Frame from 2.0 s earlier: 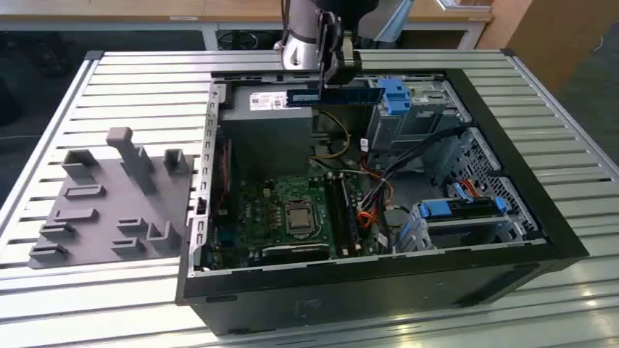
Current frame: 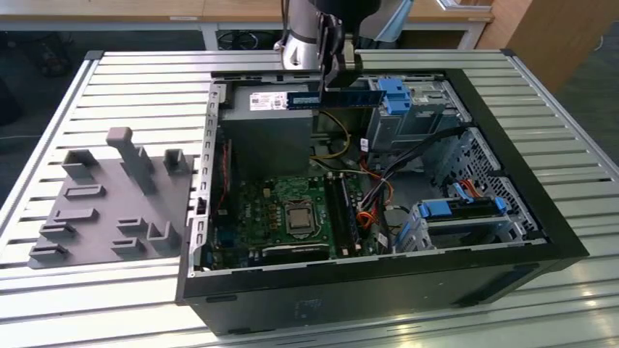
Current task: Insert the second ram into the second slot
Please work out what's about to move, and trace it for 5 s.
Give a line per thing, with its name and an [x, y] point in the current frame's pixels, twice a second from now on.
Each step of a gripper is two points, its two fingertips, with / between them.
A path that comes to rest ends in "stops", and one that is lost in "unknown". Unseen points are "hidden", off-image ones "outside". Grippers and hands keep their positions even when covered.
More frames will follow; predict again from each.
blue RAM stick: [336, 99] [336, 102] [336, 104] [337, 105] [338, 107] [338, 108] [338, 108] [338, 109] [339, 112] stops
gripper: [325, 109]/[326, 111] [326, 111]/[327, 113] [327, 114]/[327, 116] [327, 115]/[327, 117] [327, 117]/[328, 119] [327, 117]/[328, 120] [327, 118]/[328, 120] [328, 119]/[328, 121] [328, 122]/[329, 124] stops

